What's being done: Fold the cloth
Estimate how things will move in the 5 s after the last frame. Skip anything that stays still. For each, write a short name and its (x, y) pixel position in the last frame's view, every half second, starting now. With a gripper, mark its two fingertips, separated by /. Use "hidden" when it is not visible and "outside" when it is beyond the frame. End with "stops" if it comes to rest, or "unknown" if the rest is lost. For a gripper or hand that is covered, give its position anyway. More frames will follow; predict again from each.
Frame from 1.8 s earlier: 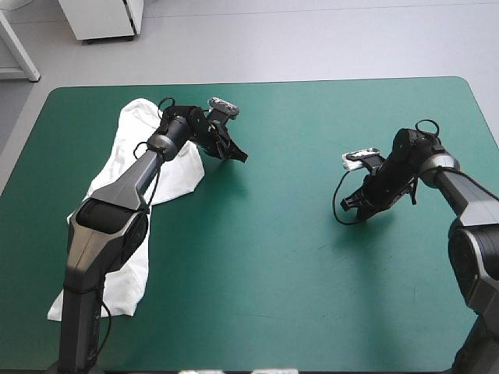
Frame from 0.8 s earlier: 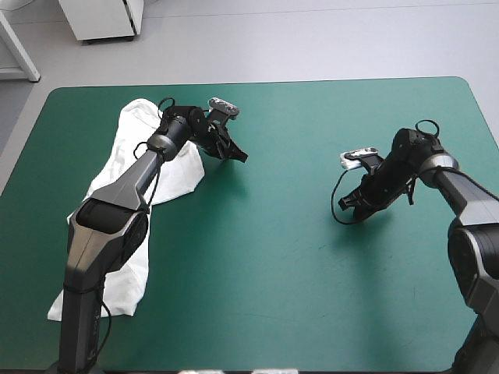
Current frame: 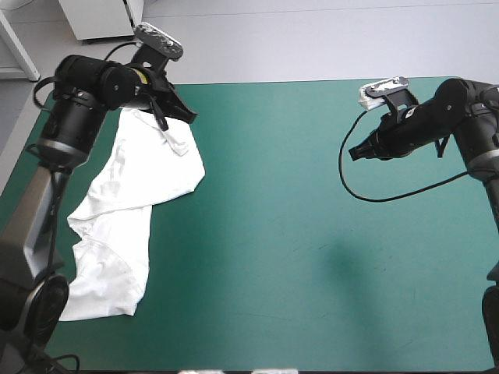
white T-shirt: (131, 206) (131, 206) (131, 206) (131, 206) (131, 205) (155, 203) (198, 213) (246, 229) (255, 231) stops
left gripper: (165, 114)/(173, 108) (115, 172)/(128, 155) (123, 182)/(134, 166) (133, 192)/(142, 176) (134, 194)/(140, 187) (167, 189)/(171, 186) (218, 200)/(222, 197) (268, 222)/(271, 217) (238, 218)/(247, 209) (189, 209)/(205, 193) (145, 231)/(166, 211)
right gripper: (366, 148)/(371, 154) (361, 137)/(371, 156) (360, 137)/(371, 157) (360, 136)/(371, 158) (359, 136)/(371, 159) (363, 137)/(375, 160) (367, 137)/(379, 161) (370, 137)/(382, 161) (371, 139)/(383, 163) (371, 142)/(383, 166) (372, 147)/(384, 172)

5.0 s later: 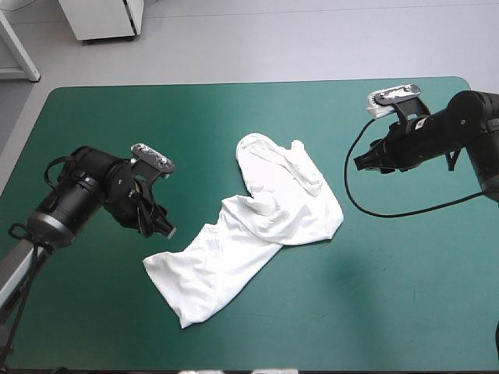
white T-shirt: (254, 229) (254, 229) (254, 229) (254, 229) (254, 229) (254, 228) (246, 209) (240, 190) (250, 167) (257, 152) (239, 187)
left gripper: (143, 233)/(165, 213) (149, 273)/(166, 253) (154, 270)/(168, 256) (159, 267)/(164, 262) (160, 266)/(164, 263) (159, 264)/(163, 260) (139, 216)/(142, 212) (121, 173)/(124, 169) outside outside (5, 30)/(9, 23)
right gripper: (372, 147)/(384, 172) (372, 148)/(384, 173) (365, 159)/(379, 182) (334, 190)/(349, 206) (326, 205)/(335, 218) (329, 215)/(334, 218) (343, 165)/(347, 168) (356, 119)/(359, 124) outside outside (434, 20)/(438, 27)

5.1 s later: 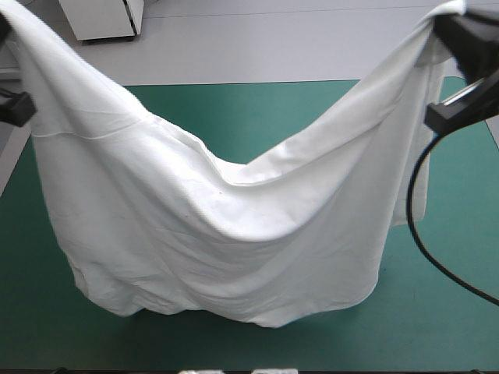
white T-shirt: (234, 196) (248, 216) (250, 215) stops
left gripper: (5, 30)/(9, 23) (118, 75)/(120, 69) (155, 85)/(159, 81) (170, 106)/(176, 99) (149, 145)/(162, 130) (131, 199)/(148, 179) (117, 269)/(133, 249) (123, 265)/(138, 246) (127, 265)/(135, 256) (129, 266)/(133, 261) (129, 266)/(133, 261)
right gripper: (434, 20)/(438, 27) (378, 75)/(381, 80) (362, 97)/(365, 102) (357, 116)/(363, 124) (370, 130)/(379, 147) (377, 150)/(388, 173) (376, 177)/(388, 201) (376, 177)/(388, 201) (380, 194)/(392, 217) (380, 206)/(392, 227) (375, 221)/(382, 234)

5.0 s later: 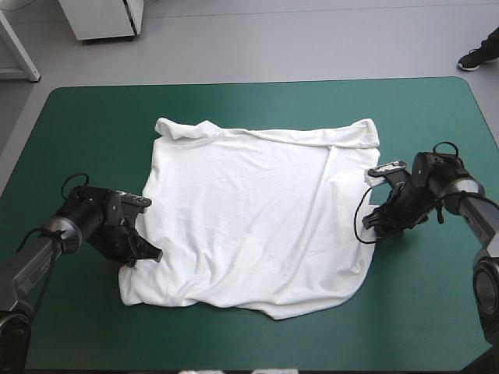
white T-shirt: (253, 217) (253, 217) (245, 191) (206, 135) (261, 185) (234, 208) (252, 207) (260, 208) stops
left gripper: (129, 266)/(133, 261) (130, 262)/(134, 257) (107, 192)/(110, 187) (11, 38)/(14, 30) outside (73, 55)/(76, 48) (133, 83)/(136, 78) (170, 104)/(174, 101) (178, 111)/(182, 107) (176, 119)/(186, 108) (138, 128)/(150, 109)
right gripper: (375, 221)/(382, 235) (378, 224)/(382, 228) (372, 156)/(376, 160) (430, 20)/(433, 27) outside (425, 72)/(428, 79) (389, 102)/(392, 107) (367, 122)/(370, 127) (364, 126)/(369, 130) (377, 110)/(383, 125) (388, 102)/(396, 126)

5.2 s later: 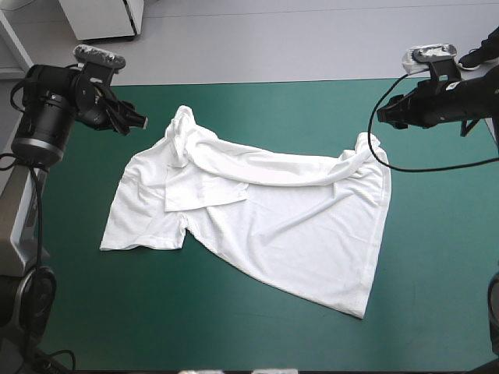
white T-shirt: (260, 209) (260, 209) (260, 209) (259, 209) (238, 205) (187, 197) (165, 193) stops
left gripper: (122, 131)/(133, 109) (120, 157)/(132, 139) (129, 175)/(138, 158) (141, 183)/(145, 178) (107, 179)/(111, 175) (50, 159)/(54, 155) (41, 153)/(49, 141) (76, 136)/(88, 117) (159, 200)/(176, 179) (182, 259)/(207, 239) (201, 318)/(233, 299)
right gripper: (390, 101)/(398, 127) (372, 151)/(387, 177) (364, 169)/(380, 196) (364, 167)/(379, 195) (362, 165)/(376, 192) (347, 171)/(361, 198) (334, 178)/(349, 204) (333, 179)/(349, 204) (334, 181)/(351, 206) (337, 181)/(354, 207) (341, 182)/(358, 207)

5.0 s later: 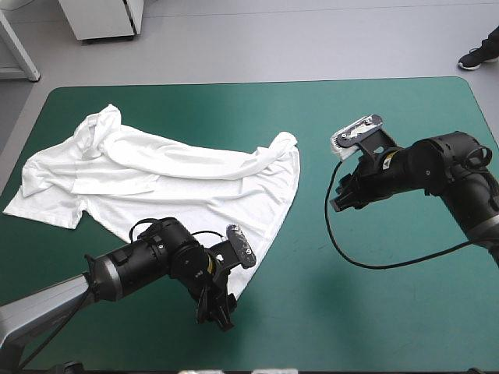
white T-shirt: (165, 193) (165, 193) (165, 193) (165, 193) (165, 193) (165, 193) (172, 182) (227, 146) (222, 97) (243, 135) (238, 156)
left gripper: (202, 319)/(234, 301) (217, 313)/(244, 302) (227, 302)/(232, 298) (228, 302)/(232, 298) (228, 302)/(233, 298) (229, 302)/(234, 298) (218, 254)/(222, 250) (172, 164)/(176, 157) outside outside outside
right gripper: (341, 182)/(358, 207) (336, 182)/(353, 207) (320, 160)/(334, 180) (282, 131)/(294, 147) (283, 138)/(291, 148) (284, 145)/(288, 149) (308, 120)/(312, 123) (371, 46)/(375, 50) (468, 0)/(473, 4) outside outside

